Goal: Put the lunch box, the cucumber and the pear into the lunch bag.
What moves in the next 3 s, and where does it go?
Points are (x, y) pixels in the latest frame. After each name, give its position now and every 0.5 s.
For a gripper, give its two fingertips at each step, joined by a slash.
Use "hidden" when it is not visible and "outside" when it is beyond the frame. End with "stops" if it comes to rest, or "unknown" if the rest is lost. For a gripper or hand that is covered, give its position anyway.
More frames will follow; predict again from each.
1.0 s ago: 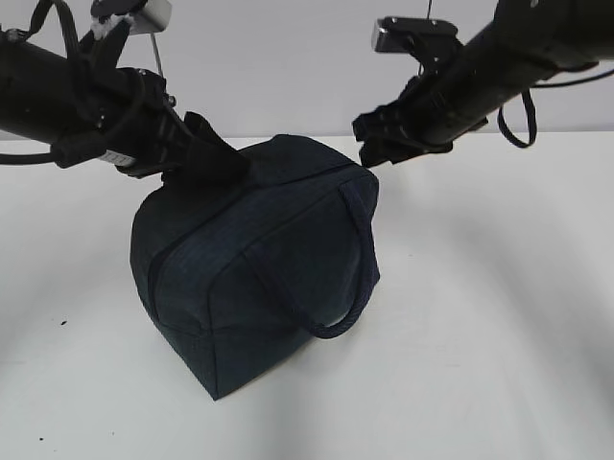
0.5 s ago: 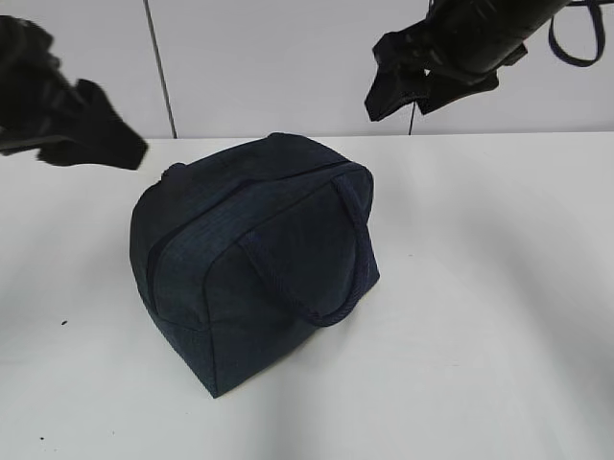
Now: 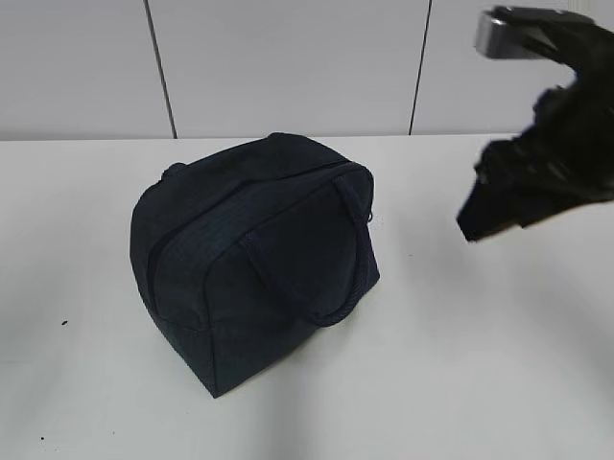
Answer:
robot's right gripper: (470, 236)/(515, 224) outside outside stops

